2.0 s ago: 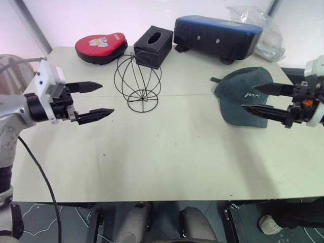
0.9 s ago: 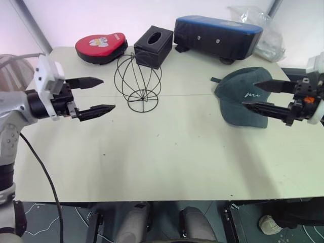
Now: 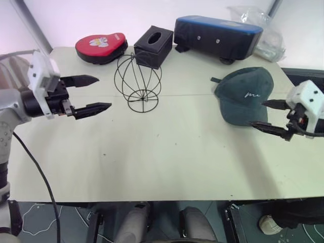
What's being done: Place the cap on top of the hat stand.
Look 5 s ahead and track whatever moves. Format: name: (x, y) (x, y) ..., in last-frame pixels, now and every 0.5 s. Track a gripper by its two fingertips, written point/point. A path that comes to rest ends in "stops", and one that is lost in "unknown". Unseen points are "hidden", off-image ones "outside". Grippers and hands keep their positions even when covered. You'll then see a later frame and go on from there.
dark green baseball cap: (245, 97) (245, 97) (245, 97) (245, 97) (245, 97) (245, 97) (245, 97) (245, 97) (242, 96) (241, 94) (231, 83)
left gripper: (99, 80)/(112, 104) (117, 77)/(128, 102) (117, 77)/(128, 102) (118, 79)/(129, 104) (115, 81)/(128, 106) (113, 81)/(126, 106) (109, 80)/(123, 106) (108, 80)/(122, 106) (107, 80)/(121, 105) (107, 79)/(121, 105) (99, 81)/(115, 105)
right gripper: (261, 104)/(249, 124) (276, 107)/(258, 127) (282, 112)/(262, 130) (272, 120)/(254, 137) (273, 118)/(255, 134) (274, 117)/(257, 133) (268, 116)/(254, 132) (275, 113)/(261, 128) (275, 110)/(260, 126) (269, 116)/(265, 120) (261, 106)/(259, 109)

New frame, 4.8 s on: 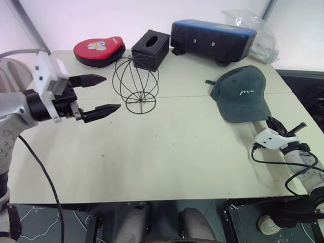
dark green baseball cap: (240, 94) (217, 67) (193, 40) (172, 27) (159, 29) (142, 42) (133, 56) (130, 66) (127, 72) (122, 75) (126, 77)
left gripper: (107, 79)/(121, 105) (88, 83)/(106, 104) (69, 88)/(90, 103) (62, 97)/(85, 108) (68, 103)/(90, 112) (69, 105)/(91, 114) (69, 107)/(91, 115) (67, 106)/(89, 115) stops
right gripper: (269, 116)/(267, 119) (250, 91)/(247, 94) (231, 66)/(228, 70) (209, 55)/(206, 59) (195, 56)/(192, 60) (179, 67)/(176, 71) (167, 79)/(165, 83) (161, 90)/(159, 95) (156, 97)/(155, 101) (152, 99)/(150, 104) (150, 101)/(145, 110)

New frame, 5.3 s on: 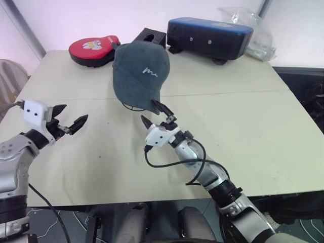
dark green baseball cap: (140, 75) (133, 81) (130, 82) (130, 82) (130, 82) (130, 82) (130, 82) (130, 82) (131, 82) stops
left gripper: (67, 105)/(88, 114) (67, 103)/(88, 113) (71, 96)/(90, 107) (77, 87)/(81, 89) (88, 90)/(91, 87) (99, 100)/(102, 93) (98, 104)/(101, 101) (99, 104)/(101, 100) (98, 103)/(102, 97) (104, 100)/(107, 93) (107, 99)/(108, 93)
right gripper: (151, 99)/(141, 115) (158, 106)/(148, 121) (173, 111)/(164, 126) (199, 83)/(187, 101) (201, 60)/(187, 83) (201, 52)/(187, 76) (201, 52)/(187, 76) (201, 51)/(187, 75) (200, 49)/(187, 73) (201, 48)/(188, 72) (203, 47)/(189, 72)

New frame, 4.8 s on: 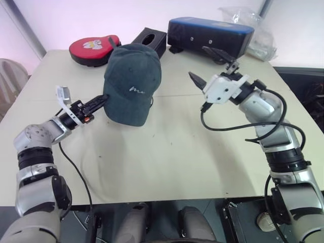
dark green baseball cap: (132, 84) (132, 84) (130, 85) (130, 86) (130, 87) (128, 87) (129, 88) (128, 88) (126, 89) (129, 88) (131, 87)
left gripper: (107, 100)/(109, 95) (106, 97)/(108, 92) (107, 101)/(108, 97) (107, 103)/(108, 99) (107, 105)/(107, 101) (102, 103)/(100, 99) (105, 106)/(103, 102) (100, 114)/(99, 108) (88, 125)/(88, 116) (82, 105)/(89, 108) (78, 85)/(92, 100)
right gripper: (202, 47)/(189, 72) (203, 47)/(189, 71) (203, 45)/(190, 70) (203, 44)/(190, 70) (204, 44)/(190, 69) (204, 41)/(190, 67) (204, 40)/(191, 66) (205, 41)/(192, 67) (207, 43)/(193, 68) (204, 60)/(191, 82) (200, 79)/(191, 98)

